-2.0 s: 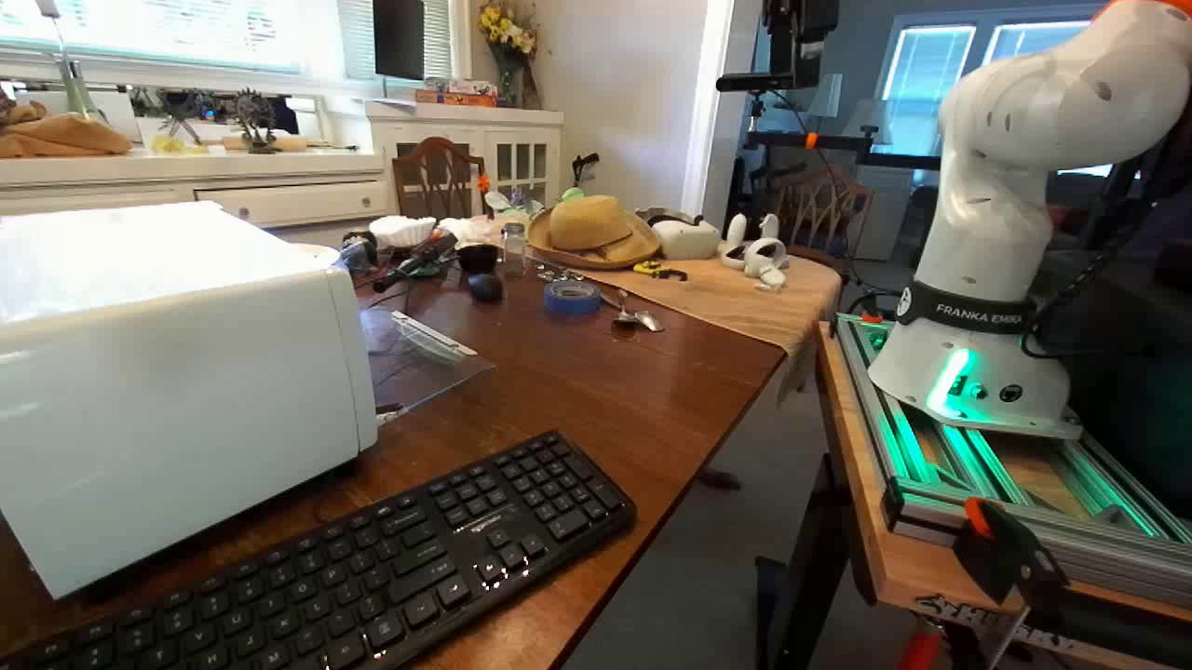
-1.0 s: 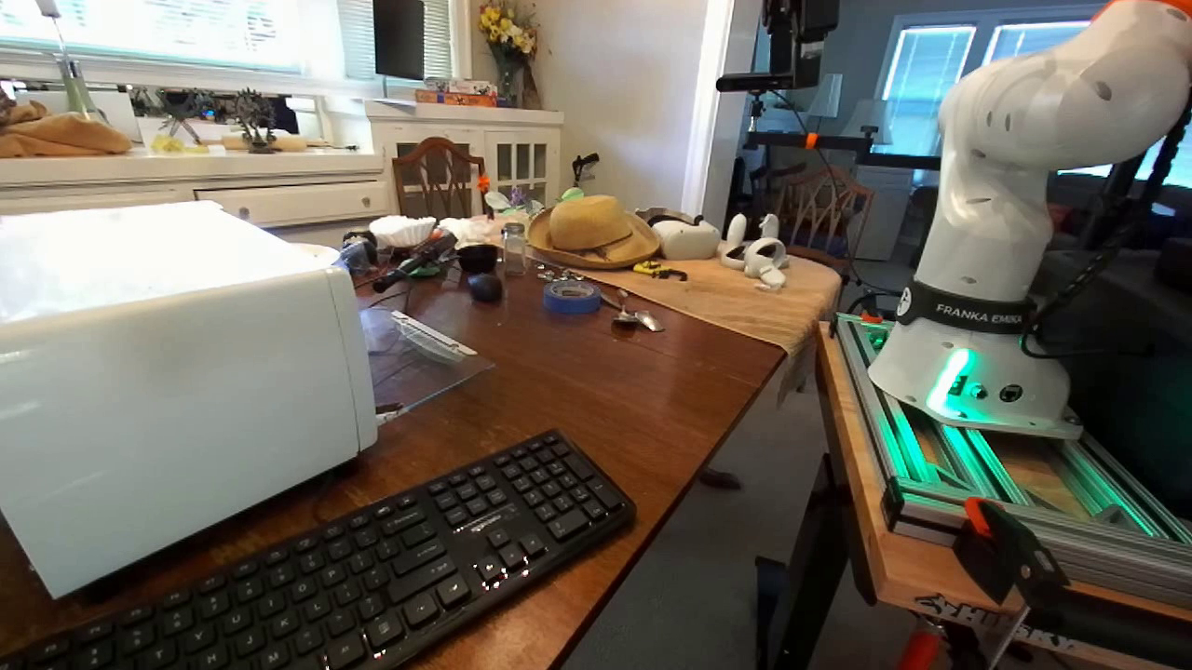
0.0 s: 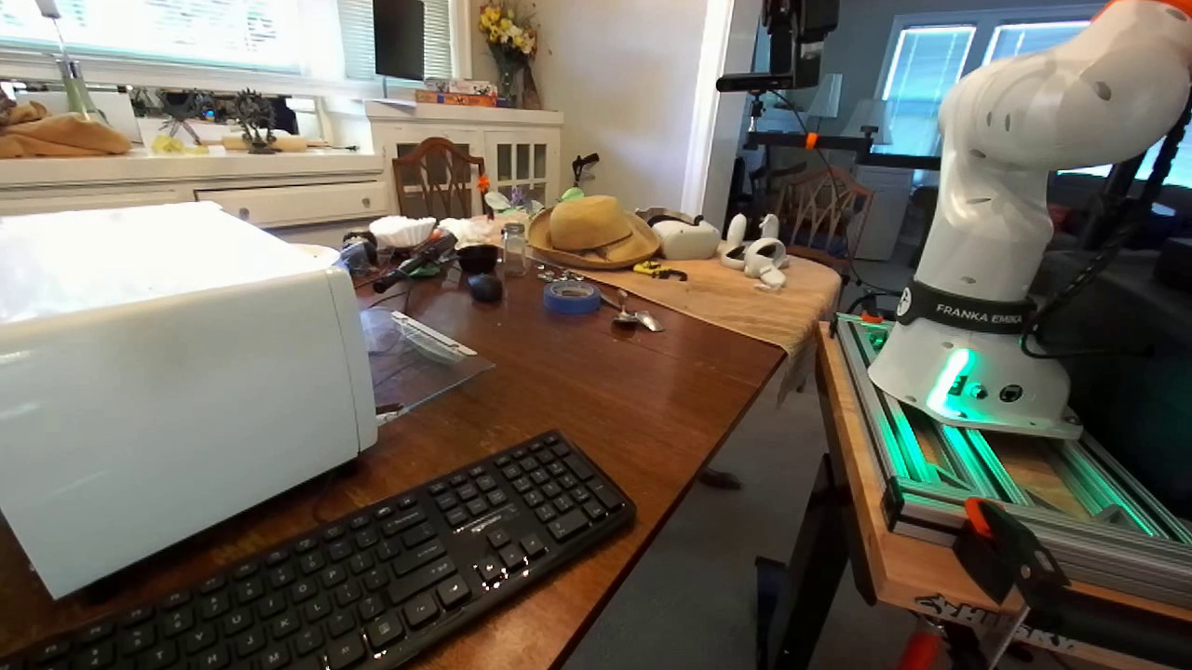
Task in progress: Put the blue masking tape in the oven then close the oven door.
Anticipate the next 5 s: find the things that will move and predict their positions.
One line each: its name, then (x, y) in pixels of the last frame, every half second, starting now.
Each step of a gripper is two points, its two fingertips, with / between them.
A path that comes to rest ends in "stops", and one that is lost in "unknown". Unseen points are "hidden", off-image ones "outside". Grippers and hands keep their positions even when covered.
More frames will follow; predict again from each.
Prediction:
gripper: (778, 74)/(802, 88) (778, 74)/(802, 88) (751, 85)/(764, 93) (723, 121)/(742, 121) (717, 108)/(733, 110) (663, 140)/(671, 144) (621, 188)/(623, 192) (626, 216)/(627, 222) (622, 281)/(621, 291) (590, 277)/(589, 289) (581, 292)/(580, 304)

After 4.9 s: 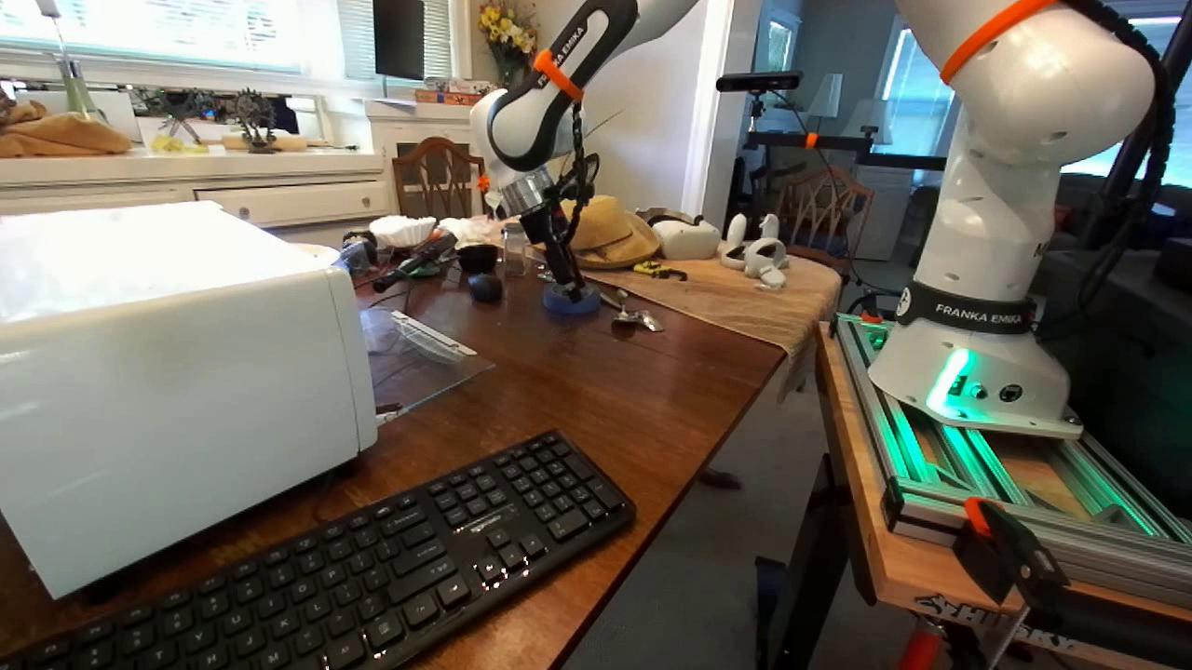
blue masking tape roll: (572, 298) (572, 298) (573, 294) (558, 269) (547, 252) (535, 235) (497, 223) (385, 220) (314, 226) (314, 248) (343, 269)
gripper: (581, 287)/(580, 300) (581, 300)/(580, 309) (580, 303)/(580, 306) (561, 276)/(562, 280) (541, 242)/(546, 247) (545, 232)/(552, 235) (527, 222)/(534, 226) (410, 223)/(421, 226) (341, 232)/(355, 234) (346, 247)/(361, 250) (363, 280)/(379, 282)

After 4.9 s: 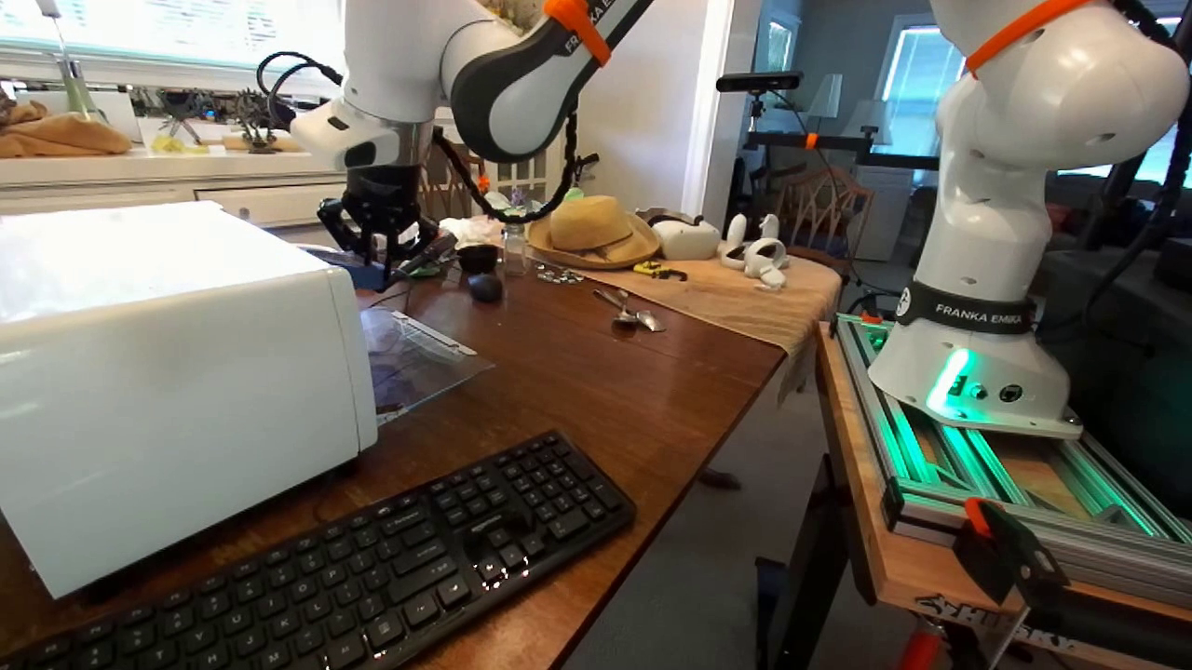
gripper: (369, 275)/(384, 277) (358, 271)/(374, 274) (316, 286)/(333, 289) (281, 285)/(297, 291) (271, 319)/(287, 325) (262, 334)/(281, 340) (227, 289)/(285, 306) (255, 272)/(337, 289) (366, 284)/(443, 291) (432, 286)/(503, 290) (427, 280)/(492, 284)

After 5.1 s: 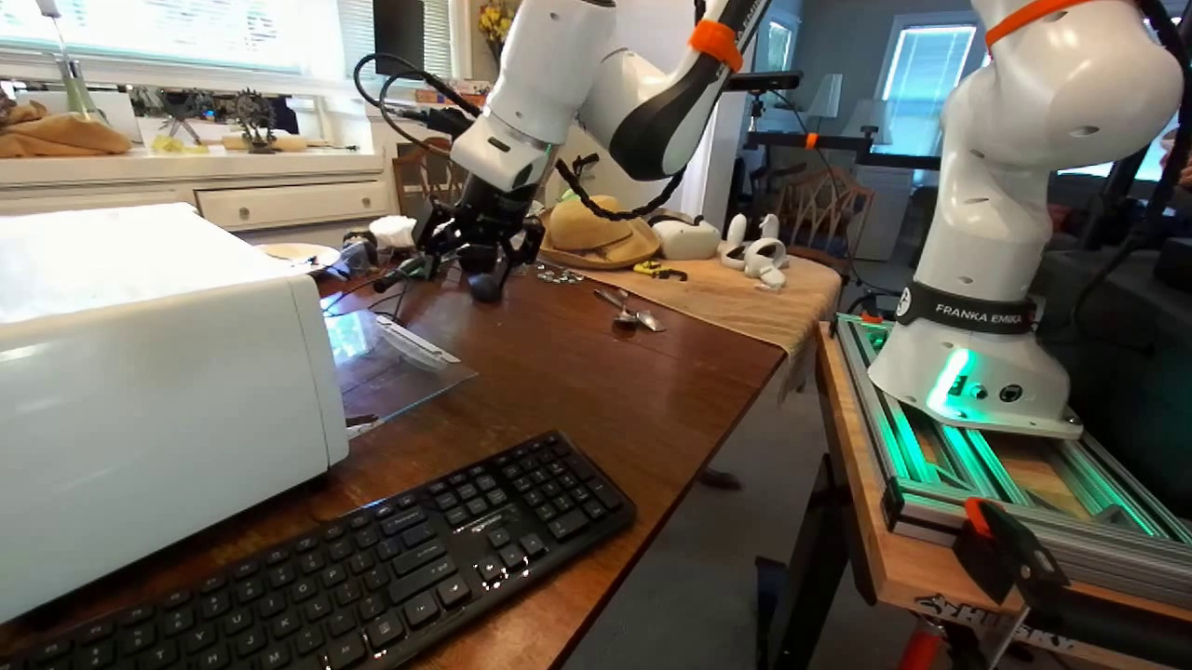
glass oven door with handle: (371, 369) (371, 369) (371, 369) (371, 369) (371, 369) (371, 369) (371, 369) (371, 369) (370, 363) (365, 347) (332, 331)
gripper: (430, 278)/(493, 283) (453, 257)/(507, 281) (489, 319)/(544, 345) (493, 321)/(549, 348) (494, 335)/(552, 357) (449, 336)/(508, 361) (420, 348)/(481, 376) (388, 337)/(450, 367) (380, 342)/(442, 372) (356, 327)/(420, 360) (305, 261)/(374, 306)

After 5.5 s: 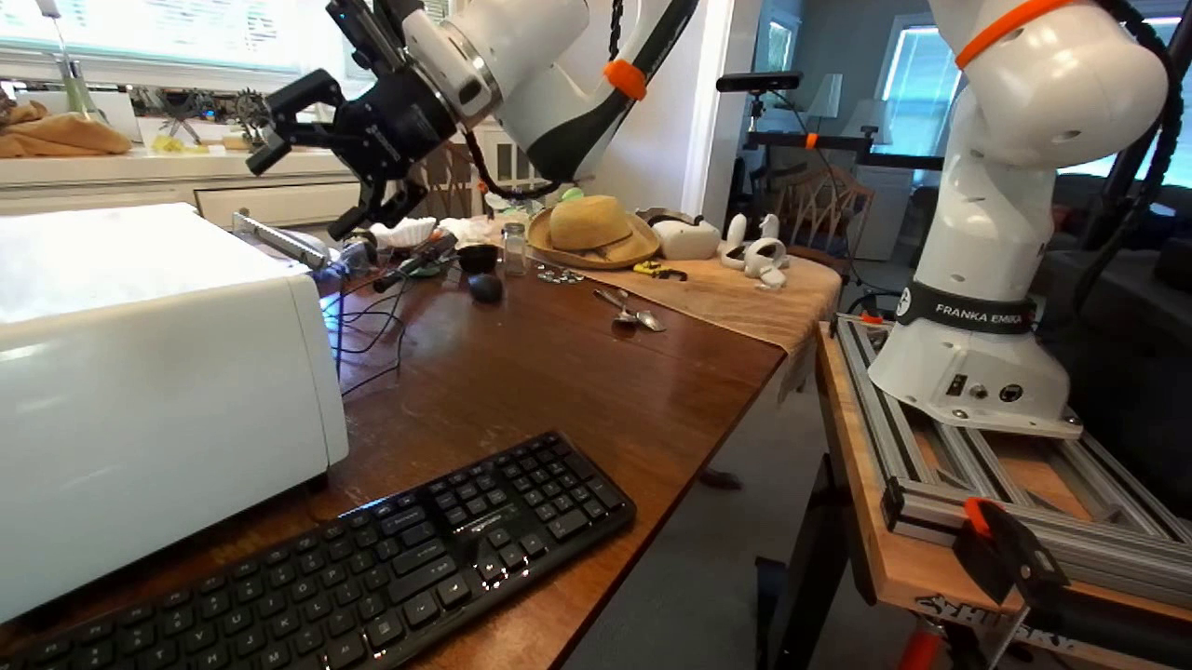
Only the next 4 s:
glass oven door with handle: (298, 314) (298, 314) (298, 314) (294, 314) (288, 314) (278, 316) (270, 317) stops
gripper: (254, 173)/(329, 234) (248, 115)/(324, 183) (304, 176)/(375, 230) (308, 230)/(379, 276) (267, 243)/(342, 289) (232, 230)/(311, 278) (182, 216)/(267, 272) (193, 180)/(280, 238) (361, 175)/(425, 216)

